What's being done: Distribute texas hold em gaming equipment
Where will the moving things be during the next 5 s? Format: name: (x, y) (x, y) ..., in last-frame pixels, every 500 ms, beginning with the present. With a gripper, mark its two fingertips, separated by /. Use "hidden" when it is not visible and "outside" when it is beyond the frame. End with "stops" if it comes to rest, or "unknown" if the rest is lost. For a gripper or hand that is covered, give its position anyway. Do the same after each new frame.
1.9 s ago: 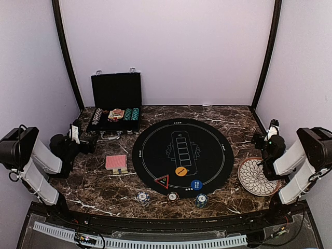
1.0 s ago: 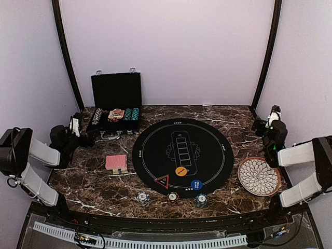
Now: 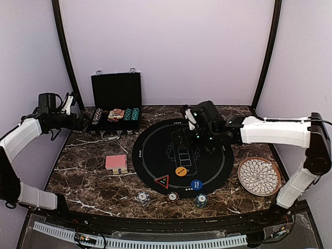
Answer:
red and black triangular marker: (163, 181) (163, 181) (163, 181) (163, 181) (161, 179) (154, 165) (146, 154) (143, 152) stops
robot's left gripper: (75, 117)/(90, 120) (76, 119)/(91, 123) (77, 118)/(91, 121) (76, 115)/(90, 118) (76, 114)/(90, 117) (76, 113)/(90, 116) (77, 114)/(90, 117) (77, 114)/(91, 117) (78, 114)/(91, 117) (78, 112)/(91, 115) (78, 111)/(91, 114)
robot's right gripper: (174, 139)/(191, 133) (161, 179)/(177, 169) (162, 183)/(173, 177) (162, 186)/(170, 181) (161, 184)/(167, 180) (157, 169)/(161, 167) (146, 156)/(150, 154) (157, 154)/(171, 147) (179, 173)/(193, 167) (177, 175)/(188, 171) (178, 172)/(187, 169)

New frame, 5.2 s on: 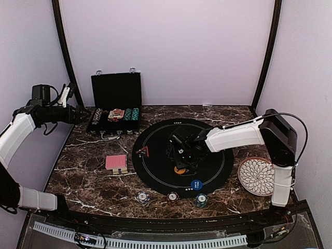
orange big blind button: (179, 170) hidden hidden hidden hidden hidden hidden (183, 125) stops
robot's right gripper: (178, 164)/(186, 162) (178, 154)/(190, 151) (179, 173)/(191, 169) (176, 169)/(185, 166) (176, 155)/(182, 154) (180, 133)/(185, 133) (181, 131)/(191, 129) (184, 167)/(195, 161) (187, 183)/(197, 176) (193, 186)/(203, 180) (205, 178)/(214, 174)

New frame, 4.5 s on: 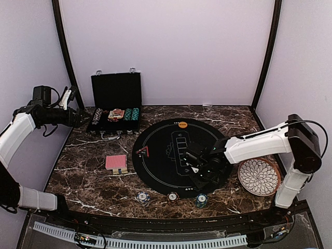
green and blue poker chips: (202, 199) (202, 199) (202, 199) (202, 199) hidden hidden hidden hidden hidden (194, 131) (192, 132)
robot's right gripper: (194, 186)/(204, 179) (207, 178)/(215, 173) (208, 171)/(225, 163) (197, 193)/(215, 183) (193, 201)/(210, 191) (192, 202)/(206, 193) (195, 200)/(204, 195) (196, 198)/(204, 192) (190, 153)/(198, 150) (190, 130)/(197, 128) (188, 133)/(195, 131)

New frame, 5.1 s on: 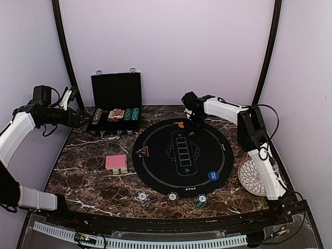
green and blue poker chips: (201, 200) (201, 200) (201, 200) (201, 200) hidden hidden hidden hidden hidden hidden (152, 163)
robot's right gripper: (187, 132)/(194, 131) (183, 132)/(195, 130) (180, 151)/(197, 144) (193, 196)/(210, 187) (194, 202)/(208, 195) (196, 202)/(205, 197) (196, 198)/(204, 193) (180, 177)/(189, 173) (151, 164)/(158, 161) (147, 164)/(155, 160) (146, 163)/(159, 157)

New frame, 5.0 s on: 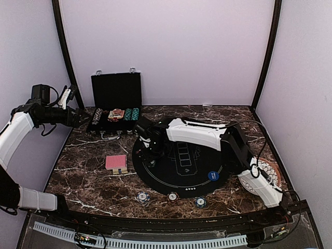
green and blue poker chips: (201, 202) (201, 202) (201, 202) (201, 202) (201, 202) hidden (198, 185) (198, 177) (197, 173) stops
robot's right gripper: (146, 163)/(159, 157) (174, 160)/(191, 152) (195, 195)/(213, 186) (192, 202)/(206, 195) (194, 205)/(203, 200) (196, 201)/(204, 196) (192, 178)/(199, 174) (192, 173)/(200, 170) (192, 174)/(206, 167) (201, 160)/(211, 158) (211, 167)/(217, 166)

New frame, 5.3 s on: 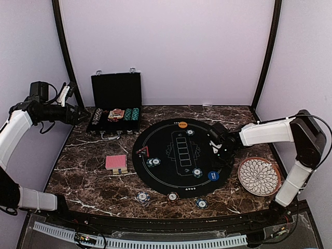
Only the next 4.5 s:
robot's right gripper: (211, 168)/(217, 167) (212, 169)/(220, 167) (172, 180)/(191, 170) (161, 200)/(178, 187) (163, 202)/(177, 190) (165, 201)/(176, 191) (166, 201)/(176, 192) (167, 201)/(177, 193) (170, 198)/(176, 192) (170, 160)/(178, 156)

